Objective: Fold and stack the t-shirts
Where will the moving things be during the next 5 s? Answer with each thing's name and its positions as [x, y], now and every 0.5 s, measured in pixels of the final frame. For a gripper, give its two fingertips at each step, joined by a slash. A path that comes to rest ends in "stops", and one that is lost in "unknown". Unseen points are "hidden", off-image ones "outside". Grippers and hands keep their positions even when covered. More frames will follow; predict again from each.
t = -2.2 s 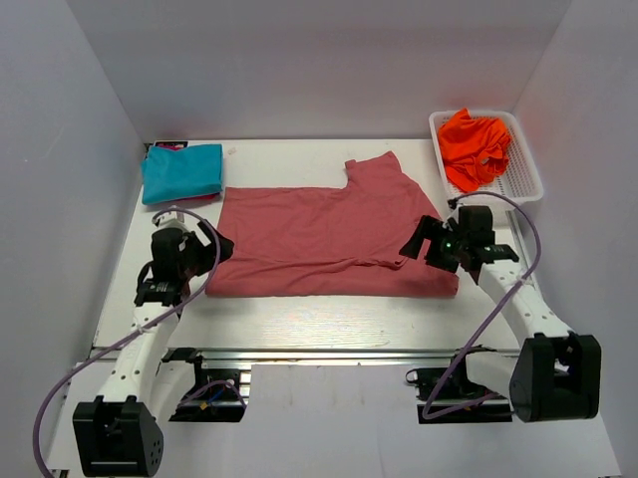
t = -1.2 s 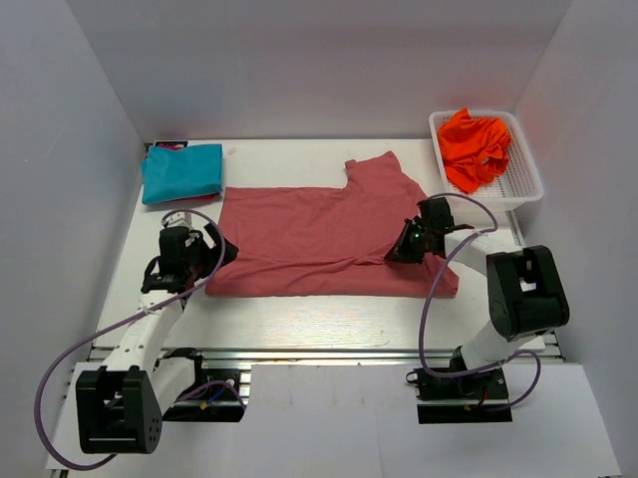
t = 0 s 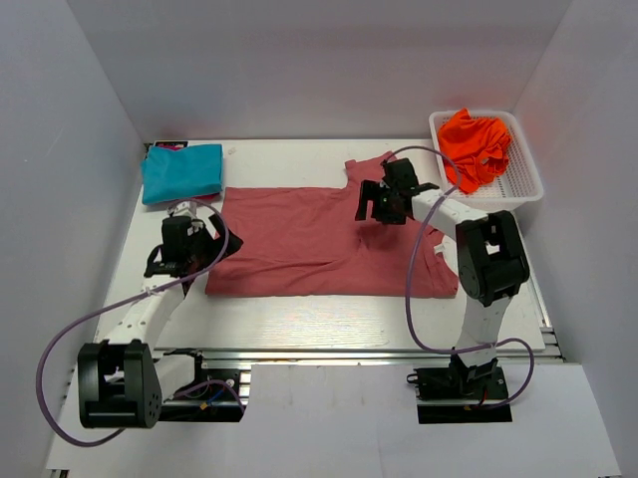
robot's left gripper: [216, 254]/[241, 241] [215, 208]/[239, 197] [218, 201]/[239, 192] [230, 193]/[232, 192] [234, 193]/[234, 193] [236, 203]/[236, 203] [222, 194]/[234, 188] [223, 192]/[238, 186] [234, 193]/[238, 191] [235, 191]/[235, 191] [230, 190]/[230, 190]
robot's right gripper: [357, 218]/[382, 221] [365, 165]/[391, 167] [379, 162]/[403, 165] [378, 156]/[398, 157] [382, 159]/[382, 159] [387, 146]/[387, 146] [388, 148]/[388, 148] [389, 148]/[389, 148] [390, 150]/[390, 150] [390, 150]/[390, 150] [402, 167]/[402, 167]

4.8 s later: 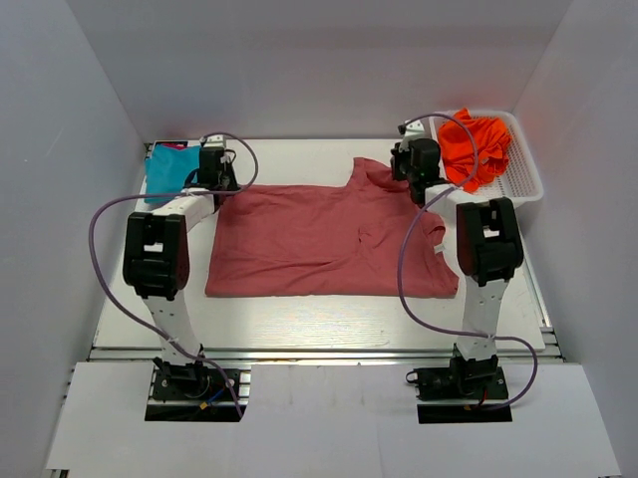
dusty red t-shirt: [334, 236] [331, 245] [330, 254] [331, 256] [331, 256] [331, 256] [331, 257] [328, 262] [325, 263] [322, 264] [320, 267]
robot's left gripper: [231, 185]/[231, 185] [230, 202]/[230, 202] [223, 213]/[223, 213] [190, 254]/[215, 236] [225, 229]/[251, 218] [239, 251]/[264, 242] [237, 252]/[263, 243] [230, 256]/[256, 246] [224, 260]/[251, 250] [222, 261]/[249, 251] [219, 266]/[247, 255]
robot's right gripper: [394, 162]/[394, 162] [417, 178]/[417, 178] [430, 208]/[430, 208] [420, 255]/[446, 262] [383, 222]/[409, 226] [377, 232]/[382, 232] [381, 241]/[381, 241] [364, 273]/[389, 274] [369, 259]/[397, 263] [370, 286]/[396, 288] [367, 262]/[394, 266]

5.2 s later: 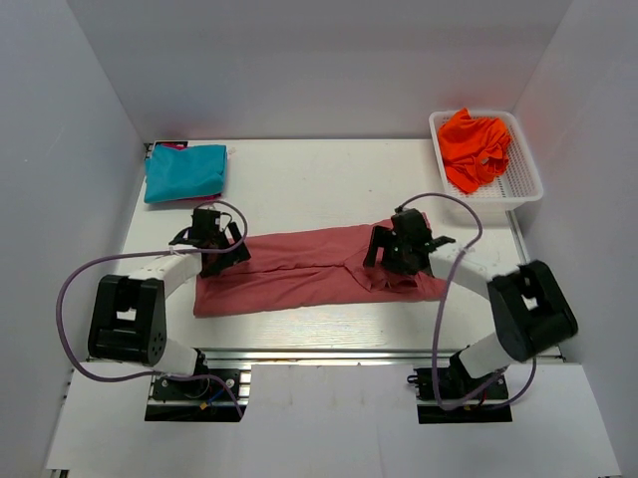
dusty red t-shirt: [319, 268] [307, 240] [307, 257] [307, 257] [312, 248] [322, 236] [331, 227] [331, 227] [331, 229] [330, 235] [332, 224]
robot's left gripper: [220, 270]/[247, 258] [260, 295]/[282, 287] [287, 320]/[305, 319] [250, 272]/[279, 265] [240, 278]/[270, 269] [252, 282]/[281, 278] [260, 294]/[280, 292] [276, 298]/[281, 297] [279, 303]/[279, 303] [280, 311]/[280, 311] [291, 275]/[291, 275]
robot's right gripper: [366, 262]/[392, 268] [332, 184]/[352, 192] [316, 172]/[337, 171] [300, 183]/[325, 178] [313, 203]/[339, 204] [334, 174]/[357, 174] [337, 211]/[362, 207] [341, 312]/[366, 311] [343, 318]/[350, 318] [349, 327]/[349, 327] [347, 282]/[347, 282]

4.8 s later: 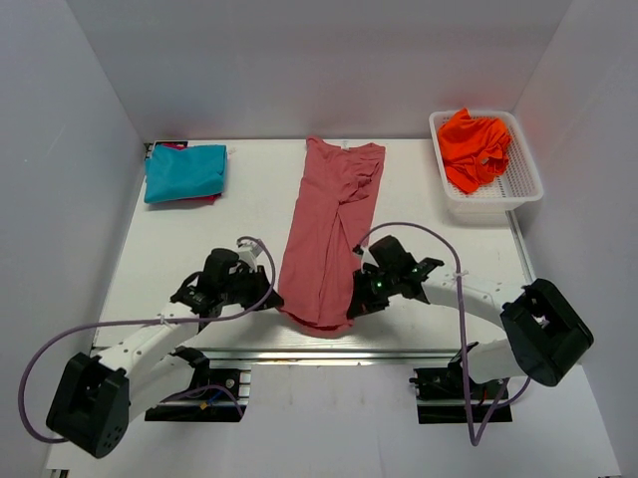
dusty red t-shirt: [330, 236] [335, 210] [336, 204] [336, 201] [337, 200] [337, 199] [338, 198] [333, 208] [325, 230] [323, 242] [319, 235]
robot's left gripper: [283, 301]/[283, 301] [299, 234]/[299, 234] [304, 200]/[304, 200] [301, 190]/[301, 190] [293, 181]/[316, 179] [277, 207]/[302, 206] [289, 239]/[296, 239] [298, 244]/[298, 244] [291, 250]/[291, 250] [286, 239]/[286, 239] [279, 213]/[279, 213]
robot's right gripper: [348, 315]/[348, 315] [354, 254]/[354, 254] [365, 217]/[365, 217] [369, 207]/[369, 207] [358, 190]/[380, 195] [361, 214]/[384, 218] [354, 245]/[370, 251] [361, 254]/[361, 254] [374, 257]/[374, 257] [374, 233]/[374, 233] [364, 208]/[364, 208]

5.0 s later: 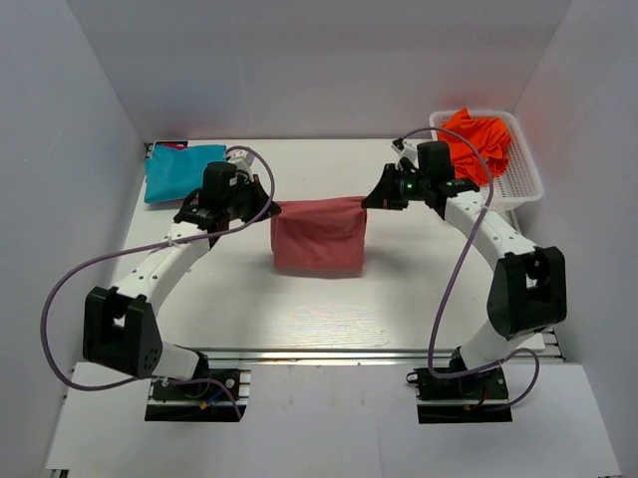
dusty red t-shirt: [319, 235] [317, 225] [317, 226] [317, 227] [317, 227] [314, 221] [277, 174] [224, 143] [199, 156] [185, 162] [180, 171]
robot's left gripper: [278, 209]/[278, 209] [281, 193]/[281, 193] [269, 179]/[291, 173] [273, 220]/[296, 216] [283, 224]/[301, 223] [291, 217]/[292, 217] [263, 152]/[264, 152] [209, 120]/[209, 121] [182, 137]/[183, 137] [153, 149]/[158, 149] [131, 148]/[162, 149]
robot's right gripper: [363, 204]/[363, 204] [359, 191]/[359, 191] [353, 175]/[372, 181] [338, 214]/[355, 217] [342, 230]/[359, 233] [352, 223]/[372, 223] [357, 220]/[379, 220] [357, 216]/[379, 217] [358, 212]/[381, 213] [358, 208]/[381, 209] [357, 207]/[380, 208]

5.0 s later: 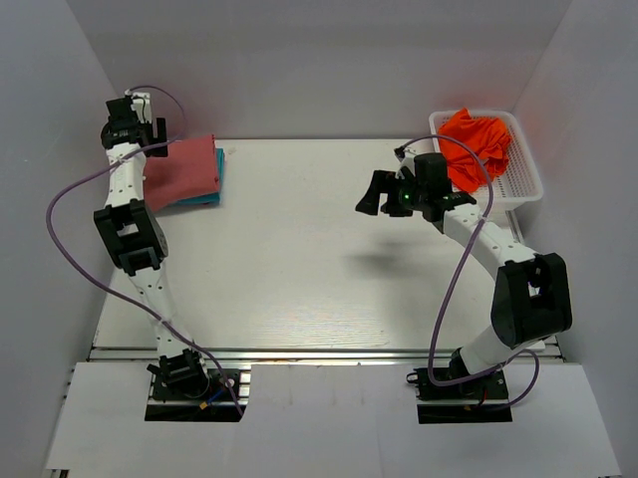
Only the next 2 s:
robot's left gripper: [130, 150]/[160, 150] [173, 145]/[202, 144] [216, 173]/[239, 171] [224, 178]/[245, 175] [235, 192]/[262, 198]
robot's right gripper: [357, 207]/[380, 208] [362, 220]/[386, 220] [368, 227]/[393, 228] [371, 227]/[396, 228] [381, 226]/[407, 229]

